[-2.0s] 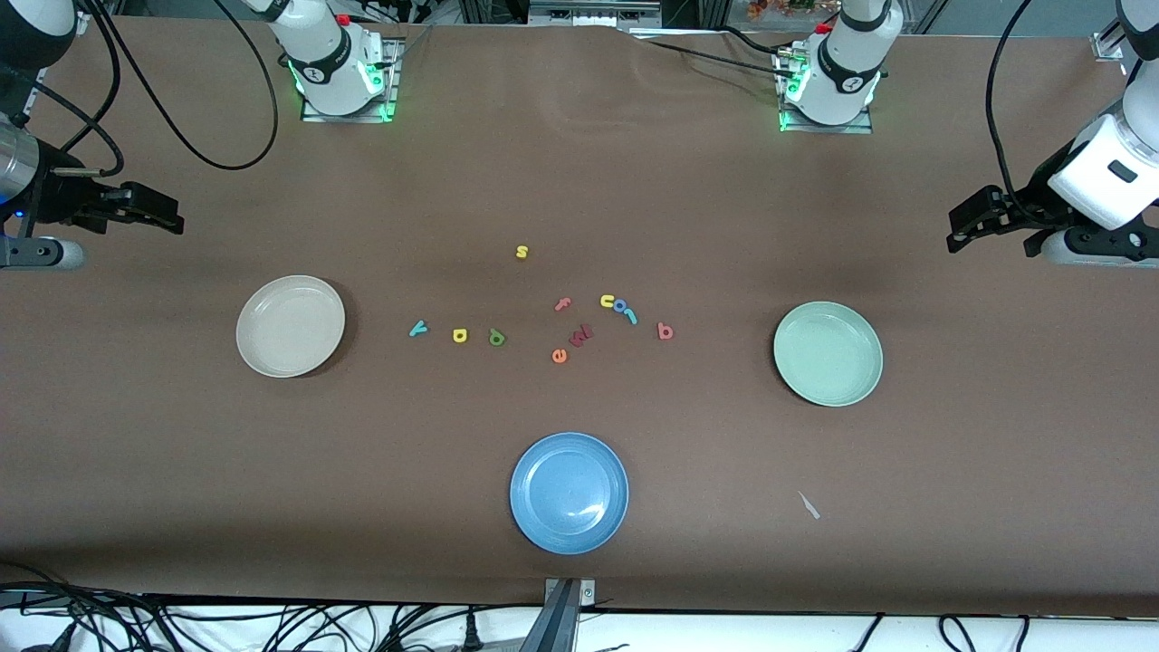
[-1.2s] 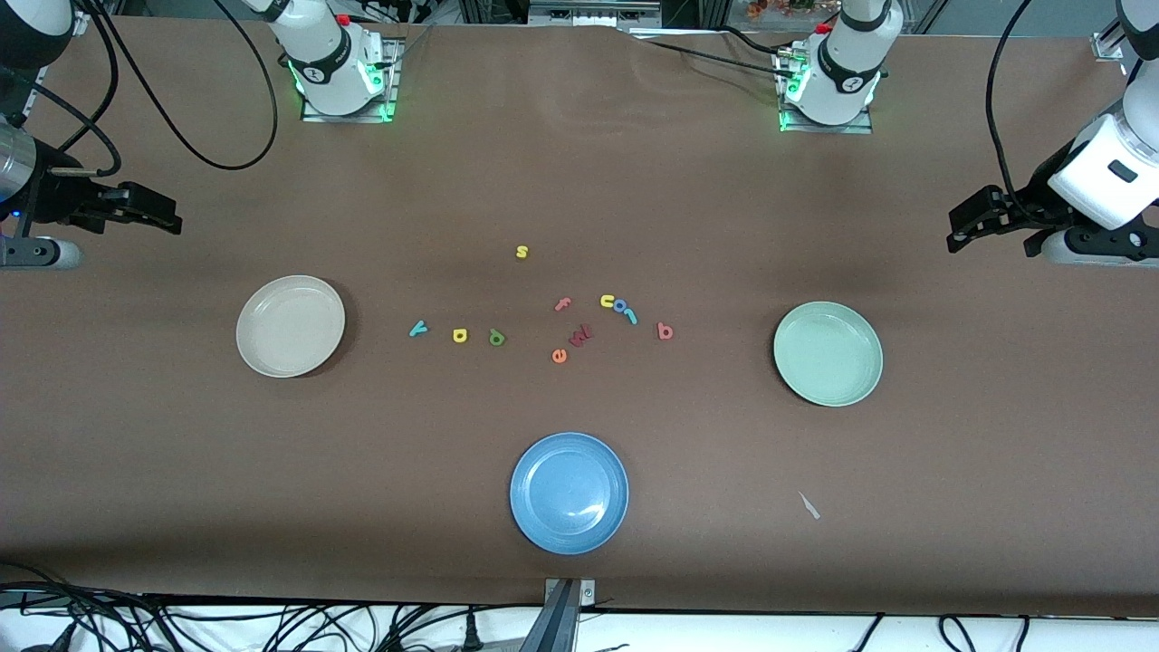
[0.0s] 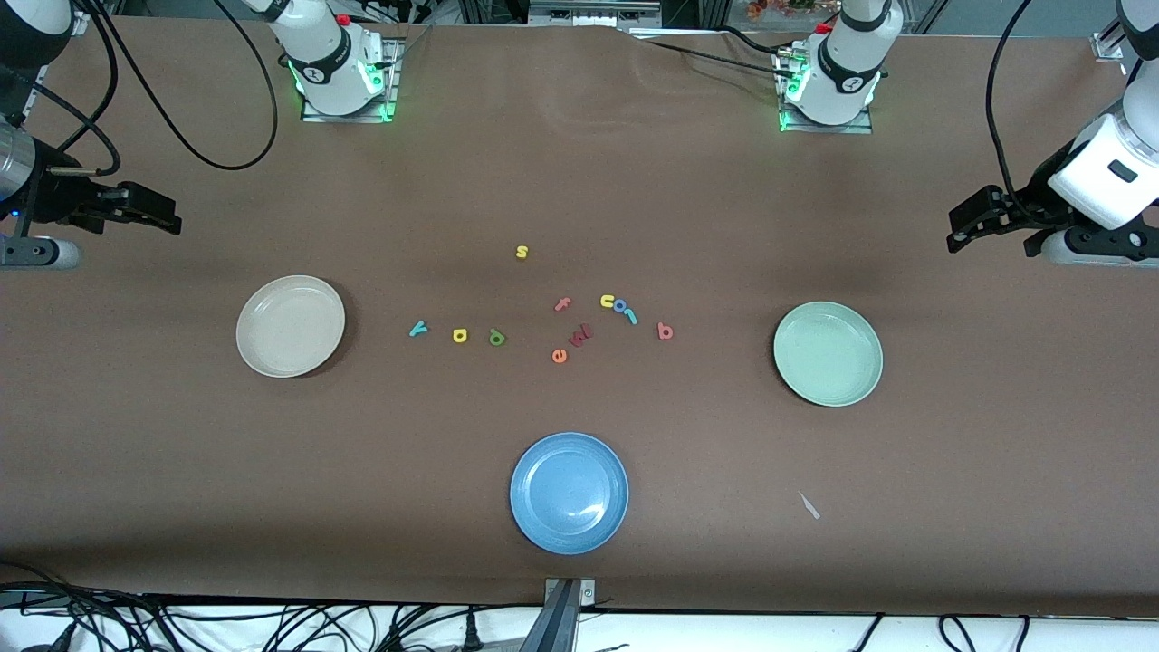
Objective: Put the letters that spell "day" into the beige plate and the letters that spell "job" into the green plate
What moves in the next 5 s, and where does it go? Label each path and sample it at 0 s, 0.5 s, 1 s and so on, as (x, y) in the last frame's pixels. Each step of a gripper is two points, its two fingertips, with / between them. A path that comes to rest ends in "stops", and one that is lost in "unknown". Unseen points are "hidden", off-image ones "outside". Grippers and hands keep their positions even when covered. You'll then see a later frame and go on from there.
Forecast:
robot's left gripper: (950, 246)/(1020, 250) (950, 246)/(1021, 250) (950, 246)/(1021, 250) (950, 246)/(1021, 250) (950, 246)/(1021, 250) (949, 245)/(1020, 248) (946, 241)/(1016, 245) (941, 243)/(1011, 247) (941, 245)/(1010, 250) (939, 249)/(1008, 253) (906, 267)/(970, 272)

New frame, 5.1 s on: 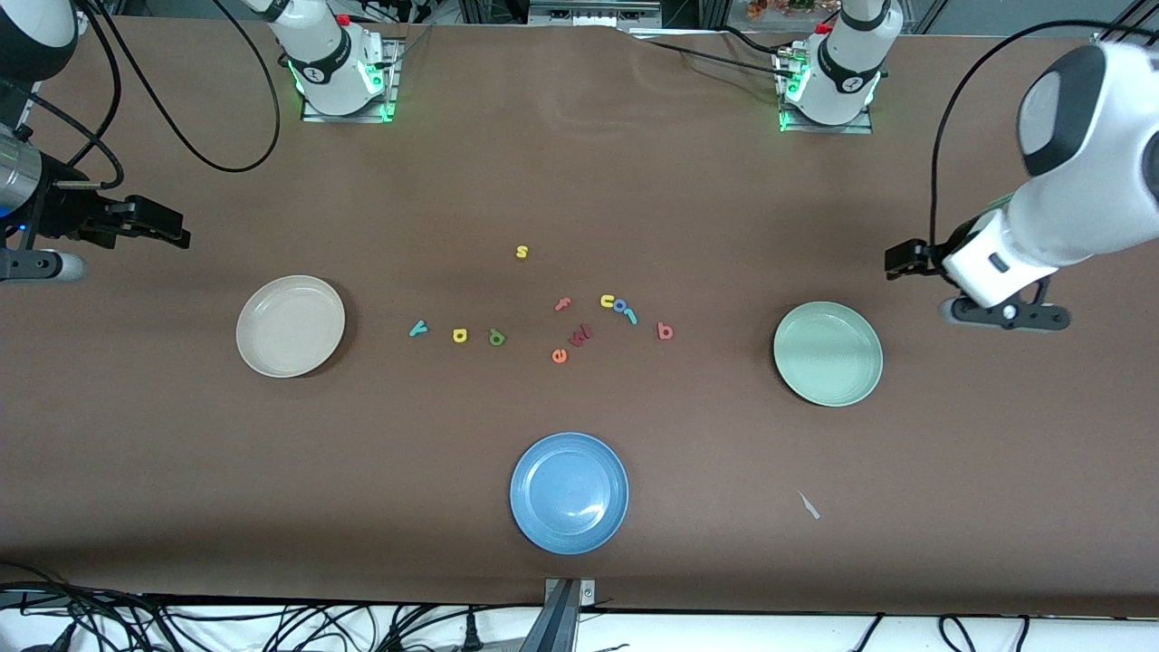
robot's left gripper: (890, 273)/(953, 279) (844, 288)/(903, 297) (748, 310)/(803, 308) (680, 321)/(731, 314) (663, 329)/(699, 323) (654, 331)/(683, 326) (649, 332)/(677, 328) (657, 333)/(670, 331) (673, 325)/(686, 323) (749, 333)/(762, 332) (827, 344)/(840, 345)
robot's right gripper: (118, 242)/(185, 242) (118, 242)/(185, 242) (151, 260)/(214, 259) (203, 289)/(262, 298) (293, 306)/(342, 327) (364, 313)/(404, 339) (396, 307)/(428, 339) (405, 311)/(432, 345) (407, 314)/(432, 347) (413, 320)/(429, 342) (416, 326)/(425, 338)

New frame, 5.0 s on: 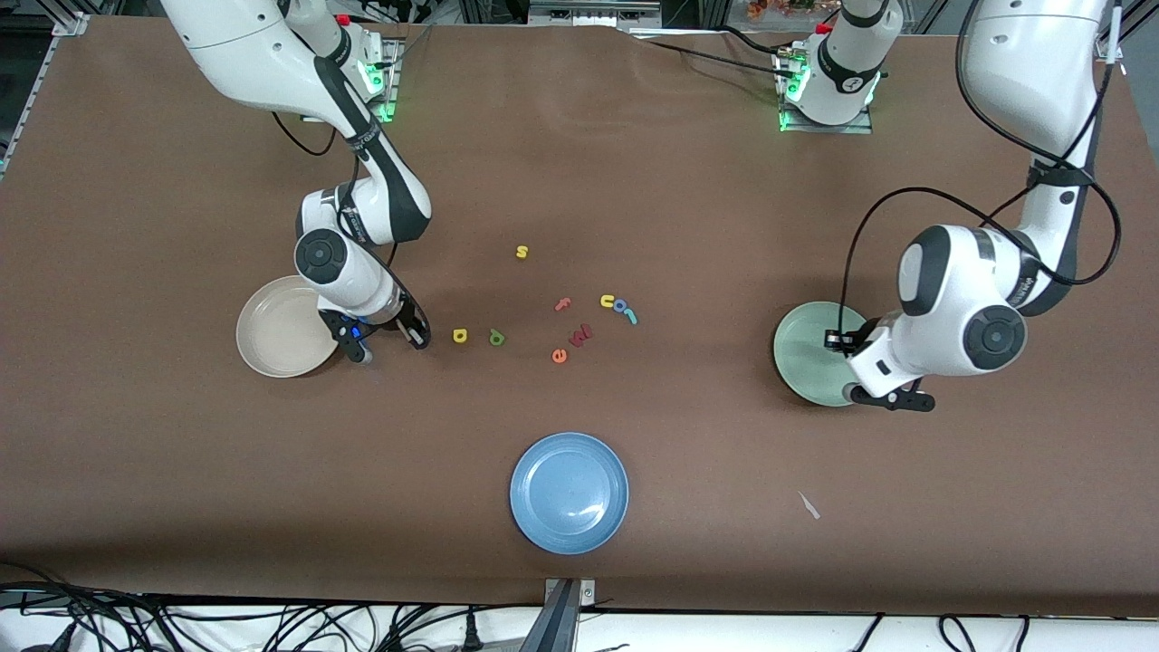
robot's left gripper: (831, 343)/(844, 345) (825, 333)/(837, 334) (814, 335)/(832, 338) (811, 331)/(857, 338) (754, 320)/(802, 315) (670, 313)/(715, 297) (630, 327)/(655, 313) (618, 321)/(638, 310) (621, 319)/(638, 310) (625, 315)/(630, 313) (633, 323)/(638, 320)
robot's right gripper: (417, 327)/(424, 337) (416, 328)/(423, 337) (328, 312)/(339, 318) (290, 305)/(302, 308) (280, 302)/(321, 313) (350, 312)/(398, 314) (415, 331)/(461, 326) (433, 336)/(479, 329) (438, 343)/(476, 335) (443, 343)/(470, 337) (448, 344)/(465, 340)

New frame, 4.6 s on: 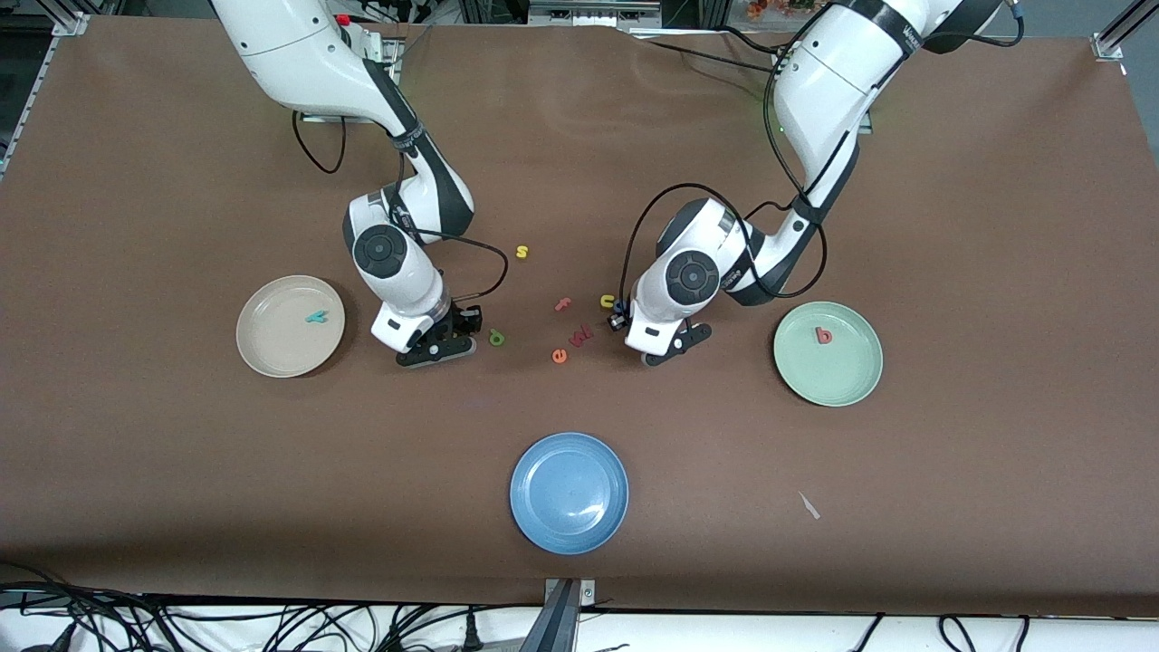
robot's left gripper: (626, 316)/(631, 314) (640, 326)/(645, 324) (699, 337)/(705, 334) (783, 348)/(789, 347) (800, 350)/(806, 349) (786, 353)/(808, 351) (769, 350)/(818, 342) (690, 330)/(732, 306) (629, 328)/(650, 300) (614, 320)/(626, 295) (613, 314)/(623, 292)
robot's right gripper: (444, 344)/(469, 338) (451, 343)/(464, 340) (447, 340)/(460, 336) (362, 333)/(376, 330) (286, 315)/(301, 312) (292, 318)/(336, 306) (369, 319)/(417, 313) (450, 335)/(497, 329) (458, 349)/(505, 342) (462, 348)/(508, 340) (470, 343)/(511, 336)

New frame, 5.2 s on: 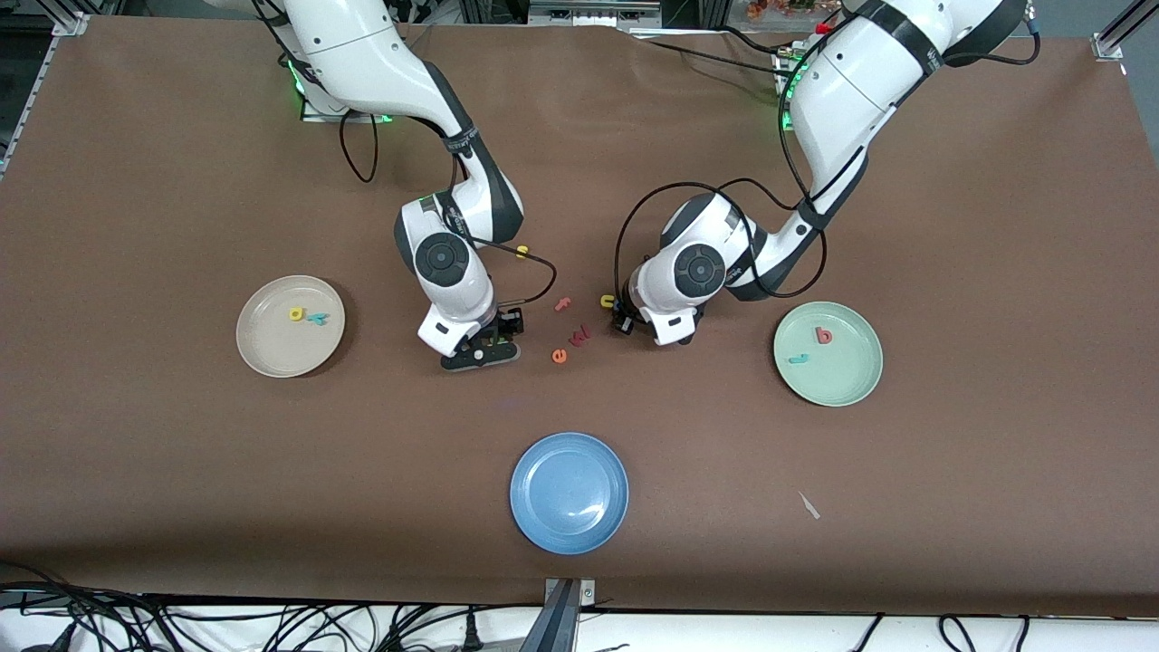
robot's left gripper: (614, 313)/(623, 292) (612, 314)/(620, 295) (612, 314)/(617, 302) (622, 317)/(627, 306) (664, 329)/(670, 318) (736, 347)/(744, 338) (809, 363)/(820, 356) (823, 360)/(834, 355) (821, 359)/(834, 354) (814, 369)/(857, 352) (842, 355)/(896, 345)
robot's right gripper: (473, 344)/(509, 337) (478, 344)/(504, 340) (481, 344)/(500, 341) (483, 344)/(497, 342) (463, 344)/(477, 341) (350, 334)/(365, 328) (270, 318)/(285, 313) (255, 319)/(293, 307) (243, 322)/(290, 307) (219, 326)/(274, 309) (148, 301)/(213, 285)

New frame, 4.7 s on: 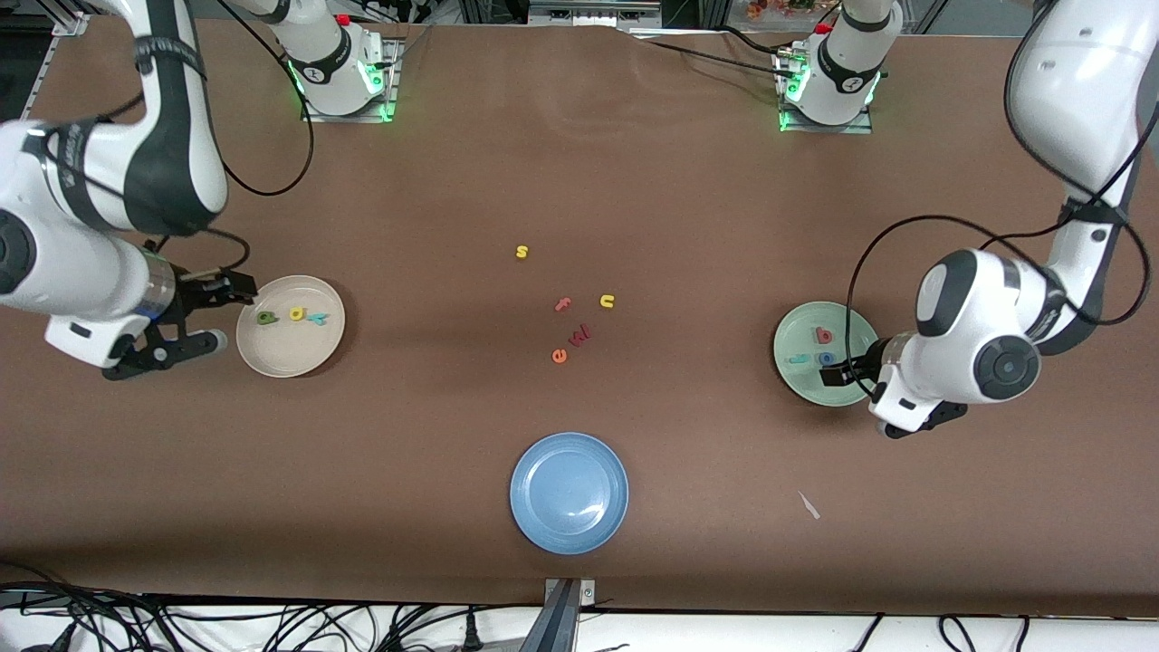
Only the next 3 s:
robot's left gripper: (825, 369)/(871, 352) (861, 335)/(921, 333) (915, 299)/(981, 309) (944, 273)/(1016, 283) (955, 251)/(1028, 262) (968, 249)/(1041, 258) (951, 247)/(1024, 259)
robot's right gripper: (186, 317)/(248, 299) (123, 288)/(189, 273) (107, 262)/(177, 250) (114, 256)/(183, 251) stops

